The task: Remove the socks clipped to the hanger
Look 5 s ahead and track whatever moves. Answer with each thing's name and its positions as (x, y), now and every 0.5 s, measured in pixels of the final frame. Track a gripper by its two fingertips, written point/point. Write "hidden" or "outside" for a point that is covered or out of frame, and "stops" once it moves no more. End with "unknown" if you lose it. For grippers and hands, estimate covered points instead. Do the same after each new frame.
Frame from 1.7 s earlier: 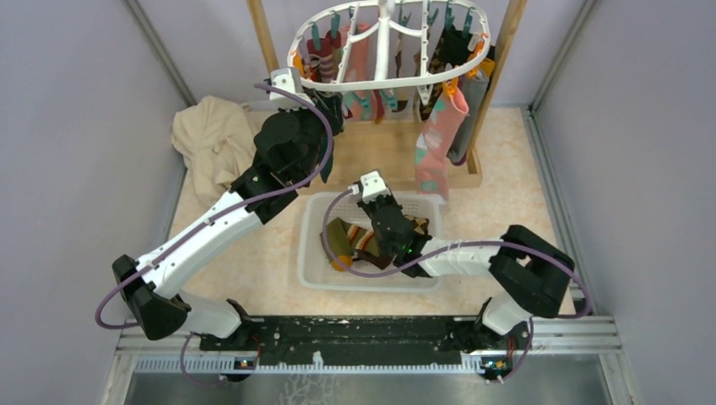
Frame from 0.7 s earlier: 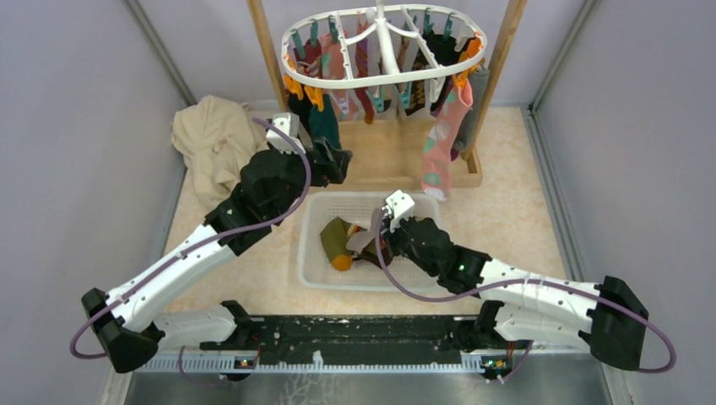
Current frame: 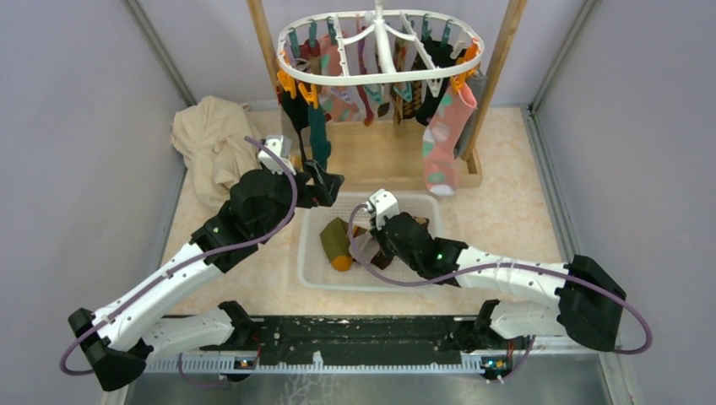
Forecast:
grey sock with striped cuff: (365, 243) (368, 237) (370, 232) (373, 232) (377, 229) (371, 234) stops
robot's right gripper: (377, 228)/(378, 228) (381, 205)/(382, 204) (388, 205)/(389, 204) (389, 210)/(390, 210) (383, 212)/(385, 211) (371, 215)/(383, 208) (369, 209)/(384, 200) (369, 213)/(385, 204) stops

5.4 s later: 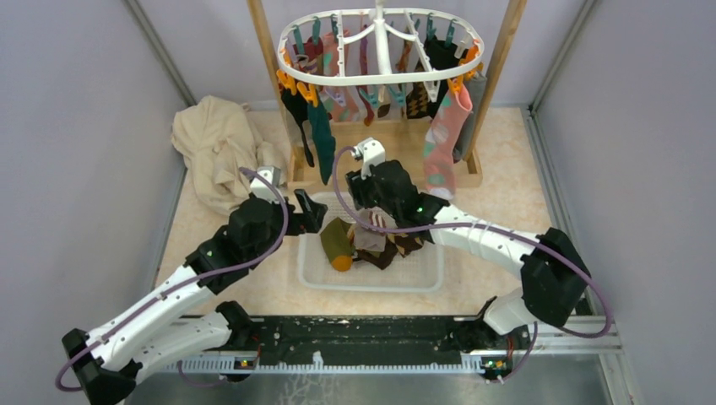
white oval clip hanger: (380, 46) (380, 46) (380, 46) (380, 46) (379, 45) (383, 45) (390, 46) (395, 44) stops
dark green sock: (322, 140) (318, 140) (314, 137) (311, 130) (308, 126) (323, 123) (353, 119) (419, 114) (474, 107) stops
brown sock with white stripes: hidden hidden hidden hidden hidden hidden (321, 121) (327, 149) (374, 153) (406, 152) (416, 152)
pink patterned sock: (337, 76) (337, 76) (337, 76) (337, 75) (337, 74) (336, 72) (332, 70) (324, 78) (320, 107) (333, 130) (344, 143)
robot's left gripper: (295, 206)/(325, 206) (289, 225)/(319, 223) (286, 226)/(315, 223) (284, 228)/(313, 225) (282, 229)/(311, 226) (282, 230)/(311, 227) (290, 222)/(319, 220) (293, 219)/(322, 218) (293, 219)/(322, 218) (295, 219)/(324, 217) (302, 216)/(331, 216)
robot's right gripper: (350, 188)/(365, 179) (325, 164)/(342, 155) (309, 157)/(326, 145) (293, 161)/(319, 142) (288, 146)/(314, 132) (313, 144)/(314, 143) (368, 144)/(369, 144) (420, 129)/(421, 129) (465, 121)/(465, 121) (468, 112)/(489, 121) (483, 137)/(506, 145)

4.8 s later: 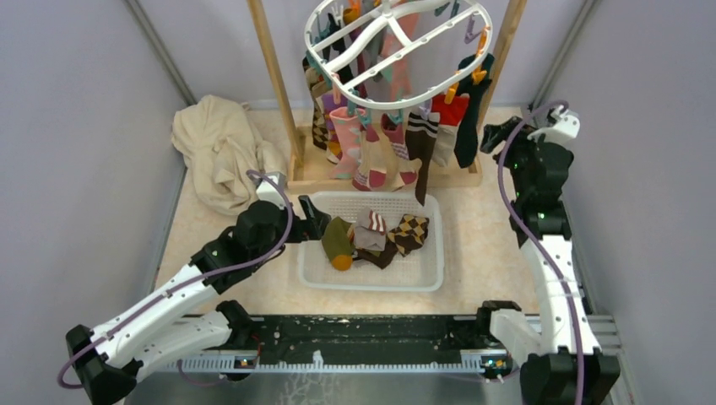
white oval clip hanger: (398, 46) (396, 47) (398, 47) (398, 47) (398, 46) (399, 45) (395, 39) (386, 28) stops
dark green sock: (474, 98) (473, 108) (466, 113) (464, 122) (460, 122) (474, 100) (468, 68) (445, 54) (432, 51) (443, 51) (450, 53)
brown sock with white stripes: (422, 152) (404, 153) (390, 150) (380, 150) (380, 152) (417, 148) (458, 138) (476, 103) (466, 93) (465, 101) (463, 111)
pink patterned sock: (346, 143) (339, 141) (335, 139) (332, 136) (332, 136) (337, 139) (365, 145) (403, 143) (414, 140) (405, 142) (397, 143)
robot's left gripper: (300, 218)/(329, 217) (306, 214)/(334, 213) (306, 213)/(334, 213) (301, 213)/(329, 212) (299, 214)/(328, 213) (299, 214)/(328, 213) (299, 214)/(328, 213) (300, 211)/(329, 210) (304, 211)/(334, 211) (316, 209)/(345, 209) (314, 208)/(342, 209)
robot's right gripper: (488, 126)/(513, 136) (433, 154)/(449, 150) (353, 197)/(364, 184) (352, 174)/(373, 165) (360, 154)/(360, 154) (401, 142)/(402, 142) (453, 129)/(454, 129) (475, 107)/(475, 107) (475, 123)/(489, 129) (468, 142)/(480, 144) (386, 177)/(395, 173)

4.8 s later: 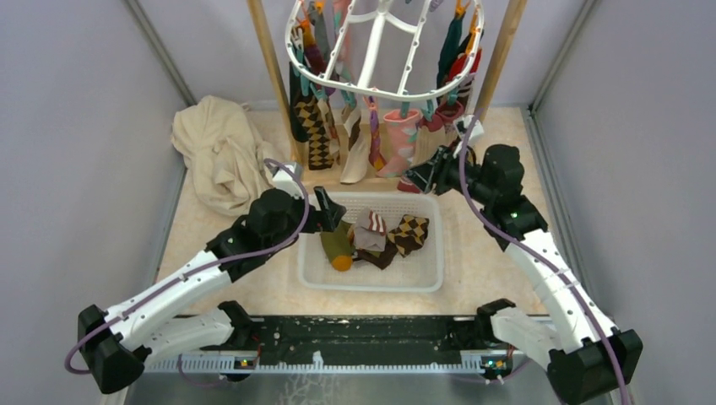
brown sock with white stripes: (463, 107) (461, 119) (461, 114) (464, 101) (464, 97) (464, 97) (465, 98) (465, 98) (464, 96) stops
robot's right gripper: (403, 170)/(412, 167) (365, 181)/(376, 177) (391, 165)/(409, 162) (420, 146)/(440, 144) (413, 147)/(433, 145) (413, 152)/(432, 150) (405, 162)/(429, 158) (395, 165)/(417, 162) (413, 143)/(439, 144) (452, 123)/(481, 130) (440, 135)/(468, 136)

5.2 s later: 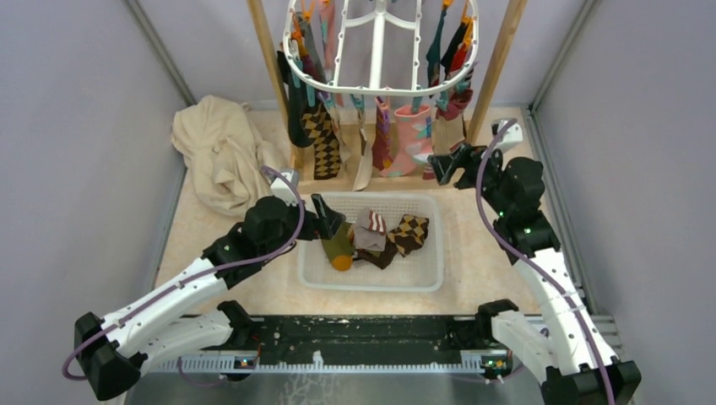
white oval clip hanger: (380, 27) (381, 27) (381, 27) (380, 27) (380, 28) (384, 29) (387, 31) (387, 32) (383, 33) (384, 35) (391, 39)
dark green sock: (435, 53) (436, 53) (436, 53) (434, 53) (437, 53) (445, 53) (451, 56) (454, 57) (450, 57) (452, 59) (463, 61)
brown sock with white stripes: (462, 90) (462, 90) (463, 90) (461, 90) (461, 93) (464, 99) (463, 107) (462, 110) (454, 109) (450, 113) (450, 117)
pink patterned sock: (412, 141) (411, 141) (410, 140) (407, 140) (401, 141) (397, 143) (394, 144) (389, 145) (386, 145) (383, 146) (380, 146)
robot's right gripper: (431, 155)/(455, 153) (409, 169)/(426, 166) (419, 147)/(440, 145) (417, 143)/(437, 141) (405, 150)/(419, 145) (403, 163)/(415, 157) (410, 159)/(423, 153) (400, 152)/(413, 148) (391, 151)/(402, 147) (386, 168)/(389, 166) (383, 170)/(383, 170)

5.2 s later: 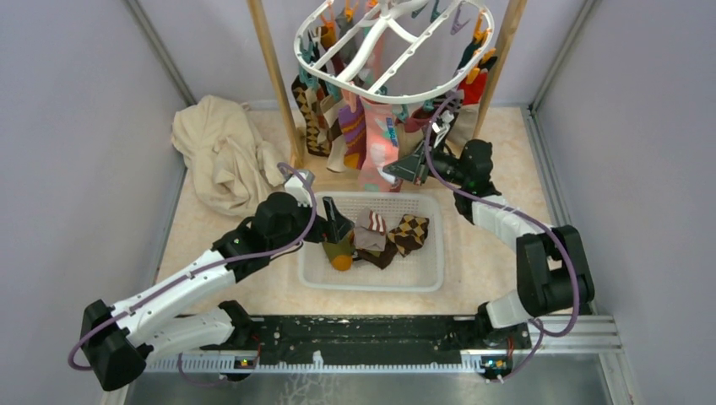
brown sock with white stripes: (450, 119) (448, 123) (442, 130) (446, 130) (450, 131) (453, 131) (450, 132) (440, 137) (437, 139) stops
pink patterned sock: (379, 147) (384, 153) (380, 168) (380, 166) (379, 164) (376, 161) (367, 155) (358, 150) (356, 150) (355, 154) (352, 159)
robot's left gripper: (326, 220)/(353, 223) (328, 212)/(354, 216) (335, 199)/(361, 205) (340, 178)/(367, 187) (345, 182)/(372, 191) (345, 192)/(371, 201) (341, 203)/(366, 213) (336, 200)/(364, 208) (350, 199)/(350, 199) (332, 197)/(361, 207) (325, 202)/(353, 216)
robot's right gripper: (383, 168)/(383, 168) (386, 169)/(386, 169) (387, 193)/(387, 193) (388, 195)/(388, 195) (379, 186)/(379, 186) (373, 190)/(373, 190) (356, 185)/(357, 185) (349, 187)/(349, 187) (348, 187)/(348, 187) stops

